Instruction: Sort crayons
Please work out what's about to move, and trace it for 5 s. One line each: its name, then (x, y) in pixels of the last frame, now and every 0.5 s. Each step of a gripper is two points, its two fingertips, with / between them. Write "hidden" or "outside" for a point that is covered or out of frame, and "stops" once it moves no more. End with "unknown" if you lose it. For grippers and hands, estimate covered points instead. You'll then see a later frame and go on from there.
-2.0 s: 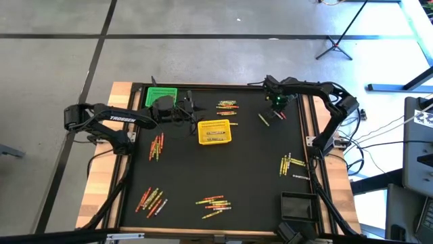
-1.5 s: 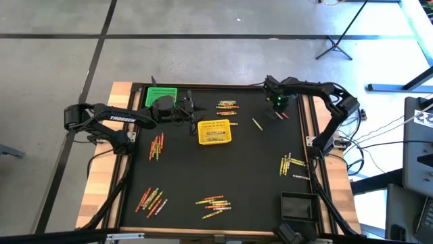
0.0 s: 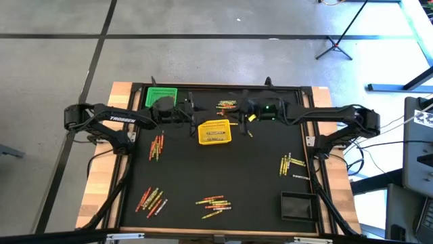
red crayon: (223, 113) (218, 117) (215, 120) (213, 122) (213, 123) (207, 116) (198, 103) hidden hidden hidden hidden
left gripper: (208, 109)/(206, 119) (211, 115)/(211, 125) (212, 119)/(214, 128) (212, 120)/(214, 129) (215, 124)/(215, 125) (207, 116)/(207, 117) (186, 102)/(186, 103) (172, 99)/(174, 102) (182, 100)/(183, 104) (191, 101)/(192, 106) (200, 104)/(199, 112)
right gripper: (222, 113)/(222, 115) (217, 117)/(217, 118) (214, 120)/(214, 121) (212, 121)/(212, 123) (214, 122)/(214, 126) (222, 121)/(225, 128) (231, 118)/(235, 127) (235, 118)/(238, 127) (247, 115)/(249, 124) (259, 112)/(260, 121) (272, 110)/(269, 119)

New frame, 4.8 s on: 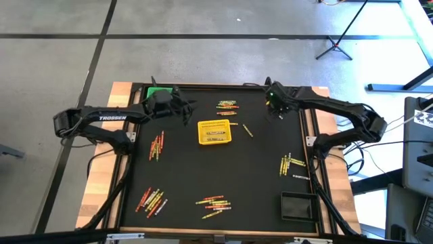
white crayon: (277, 114) (277, 114) (277, 114) (271, 114) (259, 115) (239, 123) (221, 126) (216, 135) stops
left gripper: (197, 101)/(198, 108) (201, 105)/(201, 113) (203, 108)/(202, 115) stops
right gripper: (267, 110)/(266, 119) (276, 111)/(271, 119) (278, 113)/(274, 117) (271, 114)/(269, 117) (259, 114)/(258, 117) (237, 121)/(237, 124) (221, 125)/(221, 127) (219, 127)/(219, 133) (232, 123)/(233, 130) (244, 126)/(244, 133) (246, 128)/(245, 135)

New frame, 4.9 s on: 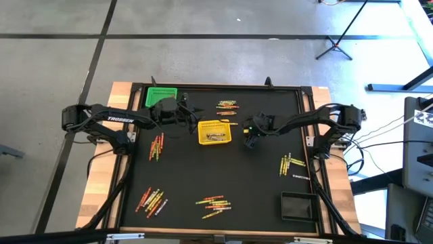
yellow crayon: hidden (246, 132) (255, 142) (269, 159) (284, 188) (297, 202) (295, 212) stops
left gripper: (205, 110)/(204, 117) (205, 110)/(204, 117) (205, 110)/(204, 118) (205, 111)/(204, 120) (206, 114)/(204, 123) (205, 114)/(204, 123) (205, 114)/(204, 123) (205, 114)/(204, 123) (206, 117)/(210, 123) stops
right gripper: (246, 128)/(245, 136) (246, 130)/(245, 134) (255, 141)/(254, 143) (270, 158)/(269, 161) (286, 188)/(285, 190) (299, 202)/(298, 204) (301, 201)/(297, 207) (277, 177)/(275, 187) (260, 142)/(260, 150) (242, 126)/(243, 134) (234, 122)/(235, 129)

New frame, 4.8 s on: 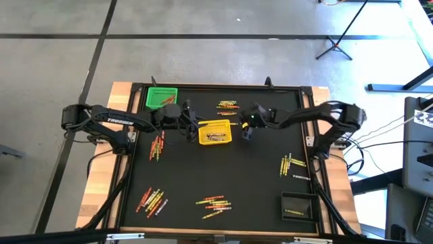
yellow crayon: (294, 212) (294, 212) (294, 212) (295, 212) (295, 212) (295, 212) (295, 212) (295, 212) (295, 212) (294, 203) (294, 201)
yellow crayon: (230, 124) (230, 124) (230, 124) (232, 123) (240, 126) (259, 140) (271, 164) (283, 187) (295, 200) stops
right gripper: (235, 122)/(235, 129) (234, 122)/(234, 128) (233, 123)/(233, 127) (235, 123)/(235, 126) (244, 125)/(244, 128) (263, 140)/(262, 142) (275, 164)/(274, 166) (288, 188)/(286, 190) (300, 201)/(298, 204) (297, 194)/(294, 200) (281, 169)/(279, 176)

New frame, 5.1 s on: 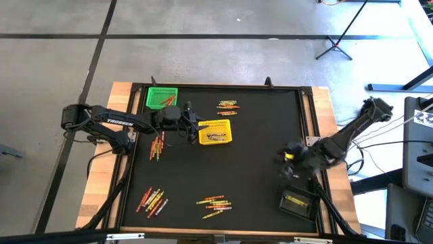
yellow crayon: (229, 114) (229, 114) (229, 114) (229, 114) (229, 114) (229, 114) (230, 113) (239, 118) (249, 125) stops
orange crayon: (225, 113) (225, 113) (225, 113) (225, 113) (225, 112) (226, 111) (228, 111) (225, 114) (223, 118) (221, 121) hidden
right gripper: (277, 163)/(275, 171) (255, 136)/(255, 143) (240, 117)/(241, 125) (235, 113)/(236, 120) (232, 110)/(233, 116) (233, 111)/(233, 115) (233, 112)/(233, 115) (242, 116)/(242, 119) (249, 118)/(249, 126) stops

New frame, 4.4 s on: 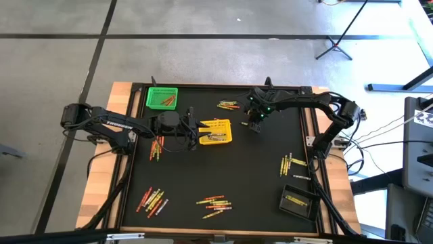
yellow crayon: (249, 125) (249, 124) (250, 124) (252, 131) (258, 146) (269, 166) (282, 187) (292, 199) stops
right gripper: (248, 120)/(248, 127) (248, 121)/(248, 126) (249, 122)/(249, 126) (252, 130)/(252, 132) (258, 144)/(258, 147) (270, 165)/(269, 168) (283, 186)/(282, 189) (293, 198)/(292, 202) (286, 188)/(284, 196) (261, 158)/(261, 166) (240, 122)/(240, 130)

